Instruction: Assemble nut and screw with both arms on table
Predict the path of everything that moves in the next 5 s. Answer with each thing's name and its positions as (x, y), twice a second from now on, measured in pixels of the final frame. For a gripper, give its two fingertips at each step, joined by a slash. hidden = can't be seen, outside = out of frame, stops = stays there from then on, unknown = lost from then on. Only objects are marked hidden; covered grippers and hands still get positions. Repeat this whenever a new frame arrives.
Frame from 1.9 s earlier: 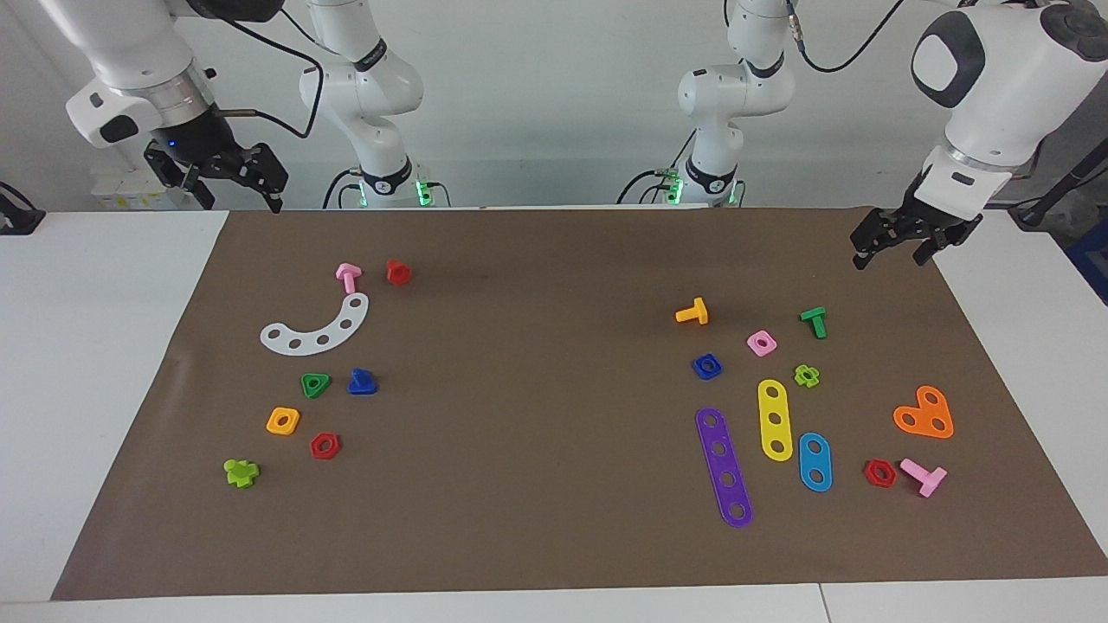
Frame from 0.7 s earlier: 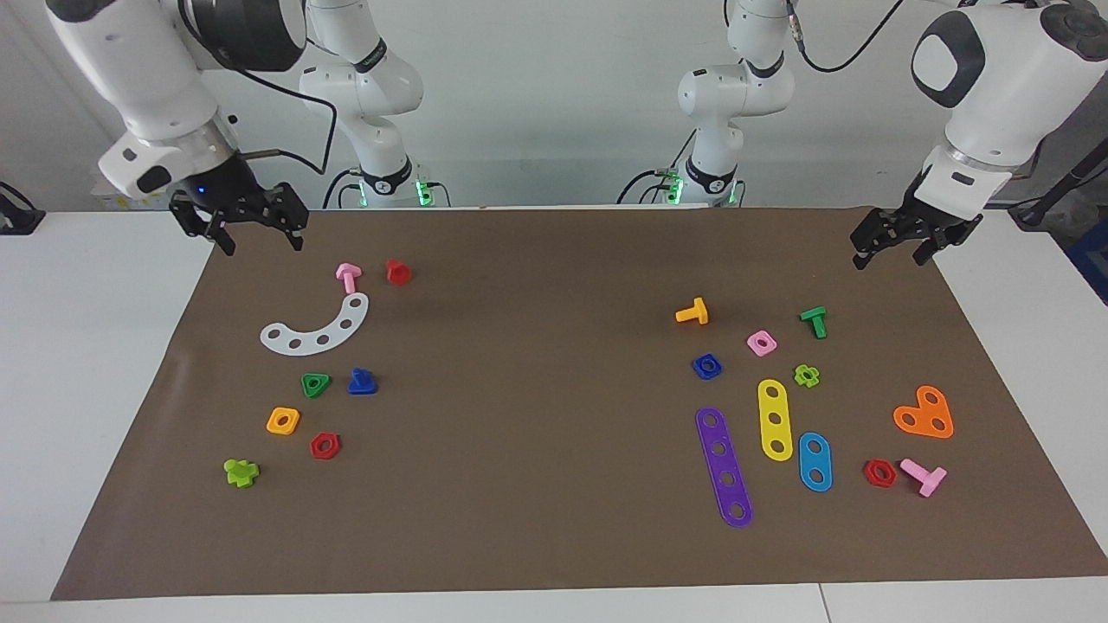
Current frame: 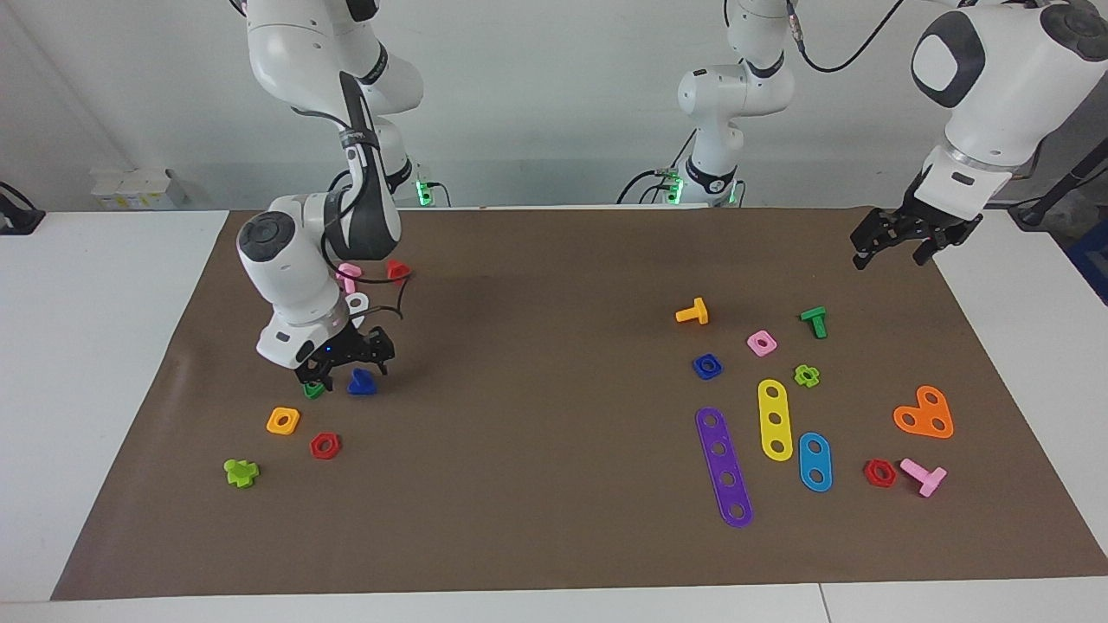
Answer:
blue triangle-head screw: (362, 382) (362, 382) (362, 382) (374, 381) (461, 361) (542, 359) (585, 369) (594, 381) (596, 388) stops
blue square nut: (706, 365) (706, 365) (706, 365) (706, 365) (706, 365) (706, 365) (707, 366) (708, 367) (711, 373) (728, 393) (720, 407)
robot's left gripper: (863, 264)/(919, 259) (860, 264)/(916, 260) (854, 265)/(910, 261) (796, 279)/(848, 275) (732, 340)/(772, 331) (699, 368)/(731, 357) (696, 369)/(724, 359) (693, 365)/(715, 357) (695, 367)/(714, 359) (715, 392)/(735, 384) (717, 406)/(738, 398)
robot's right gripper: (333, 387)/(384, 372) (332, 390)/(373, 375) (349, 389)/(369, 381) (352, 390)/(362, 386) (428, 365)/(439, 363) (545, 361)/(556, 359) (585, 376)/(595, 375) (589, 386)/(599, 385) (592, 388)/(602, 387) (593, 391)/(603, 390) (558, 384)/(607, 381)

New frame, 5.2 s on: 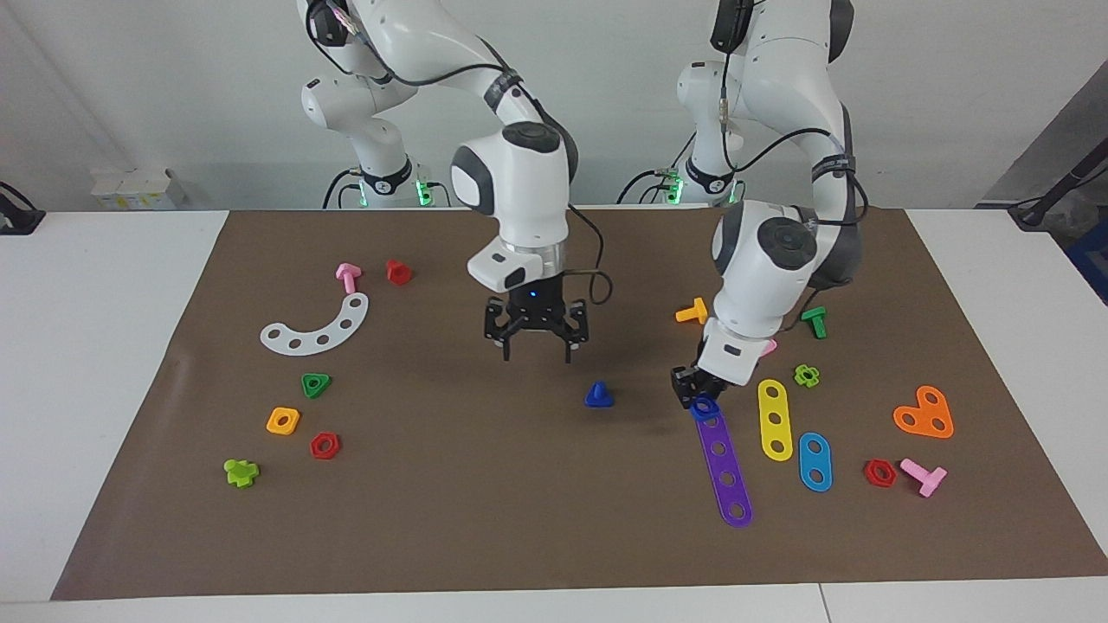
blue square nut: (705, 408) (618, 396) (604, 391) stops
robot's left gripper: (688, 404)/(710, 398) (600, 392)/(623, 389) (591, 388)/(615, 386) (591, 388)/(615, 386) (594, 380)/(617, 377) (594, 381)/(617, 378) (594, 389)/(617, 385) (601, 375)/(624, 371) (598, 383)/(621, 378) (592, 391)/(615, 387) (594, 392)/(616, 387)
robot's right gripper: (509, 358)/(564, 361) (324, 300)/(386, 300) (227, 225)/(290, 229) (218, 216)/(281, 221) (217, 217)/(280, 222) (222, 224)/(285, 229) (221, 224)/(283, 229) (213, 224)/(276, 229) (211, 224)/(273, 229) stops

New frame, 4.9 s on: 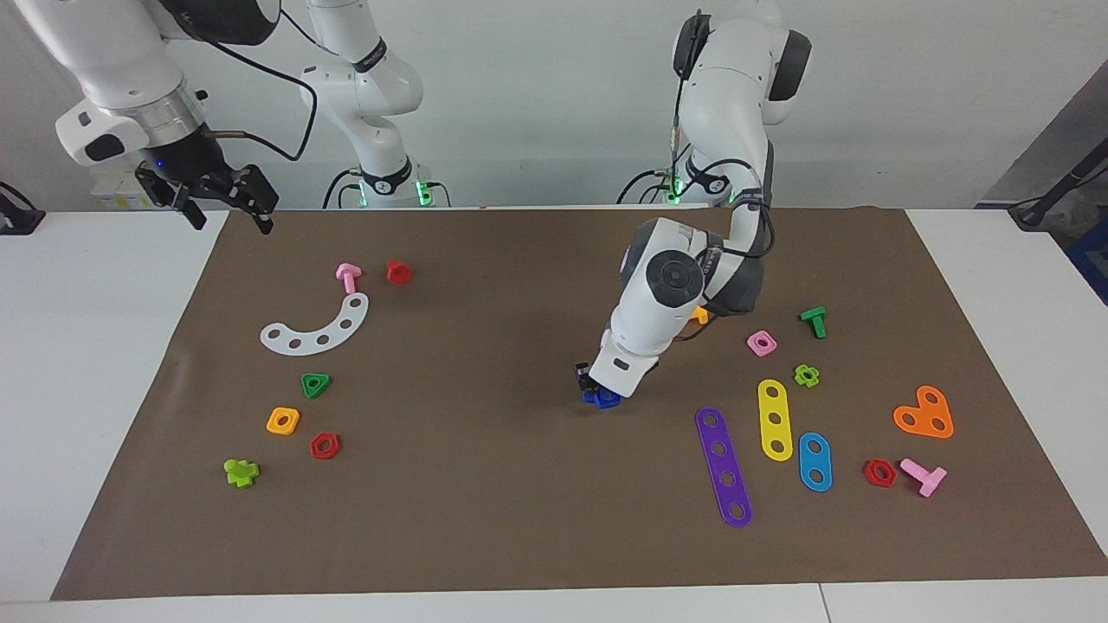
blue square nut: (608, 396) (609, 390) (603, 384) (602, 383) (613, 392) (607, 388) (598, 379) stops
robot's left gripper: (592, 391)/(615, 386) (595, 384)/(618, 379) (591, 379)/(613, 374) (591, 379)/(612, 373) (599, 387)/(621, 380) (594, 385)/(616, 379) (585, 373)/(608, 367) stops

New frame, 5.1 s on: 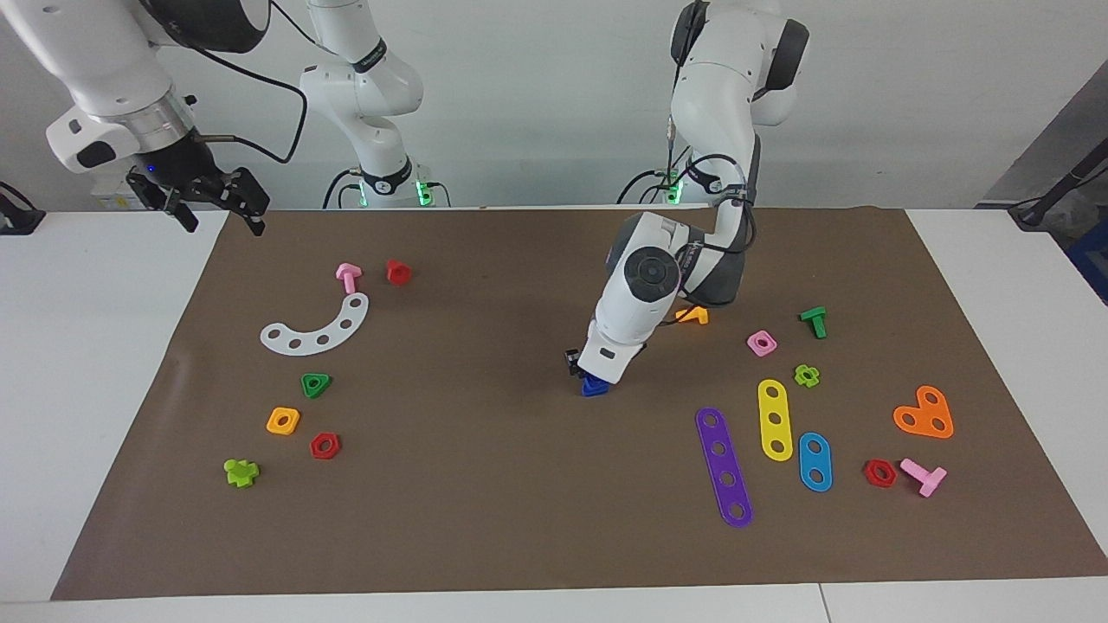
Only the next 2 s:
robot's left gripper: (582, 374)/(608, 367) (597, 374)/(643, 360) (766, 364)/(821, 364) (814, 311)/(876, 312) (809, 261)/(872, 266)

